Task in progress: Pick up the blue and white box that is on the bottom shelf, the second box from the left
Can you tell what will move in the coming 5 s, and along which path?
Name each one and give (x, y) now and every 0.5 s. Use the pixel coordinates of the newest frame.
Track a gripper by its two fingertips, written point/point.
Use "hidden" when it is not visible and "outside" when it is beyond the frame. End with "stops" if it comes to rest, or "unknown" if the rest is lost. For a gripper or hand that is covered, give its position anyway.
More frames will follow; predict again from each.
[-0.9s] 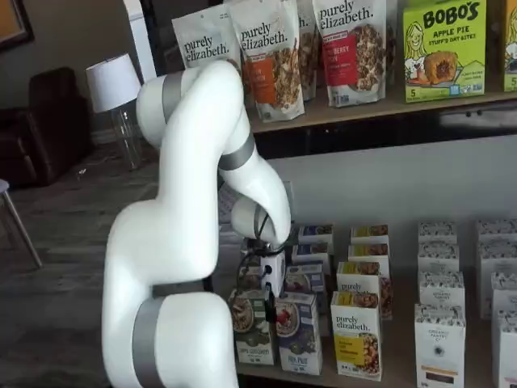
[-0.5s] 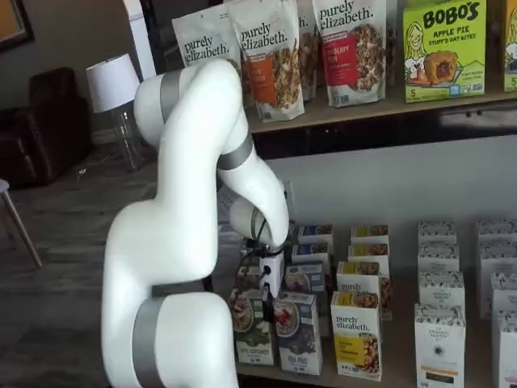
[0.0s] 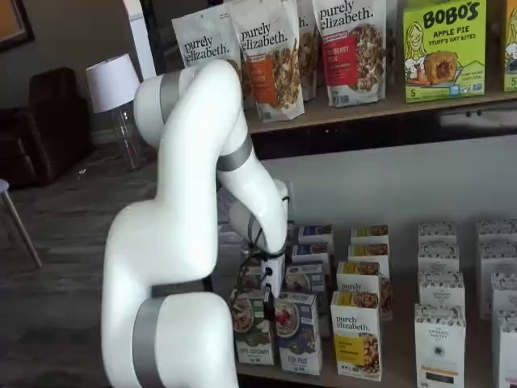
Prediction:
gripper: (270, 317)/(277, 290) (273, 313)/(280, 286) (278, 310)/(284, 284) (282, 311)/(288, 285) (281, 312)/(287, 286) (283, 311)/(288, 285) (285, 313)/(291, 287) (287, 317)/(292, 292) (288, 321)/(293, 296) stops

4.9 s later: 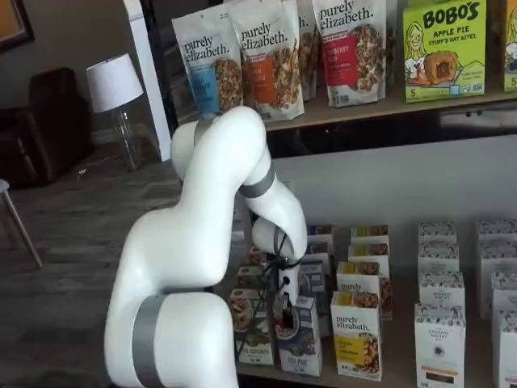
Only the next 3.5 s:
blue and white Flax Plus box: (298, 335) (297, 336) (297, 337) (296, 338) (295, 340) (289, 346) (281, 353) (271, 344)
gripper: (289, 323)/(294, 299) (289, 322)/(293, 303) (289, 321)/(292, 305) (289, 320)/(292, 307) (287, 320)/(290, 307) (281, 328)/(284, 315) (272, 335)/(276, 321) (260, 323)/(264, 309)

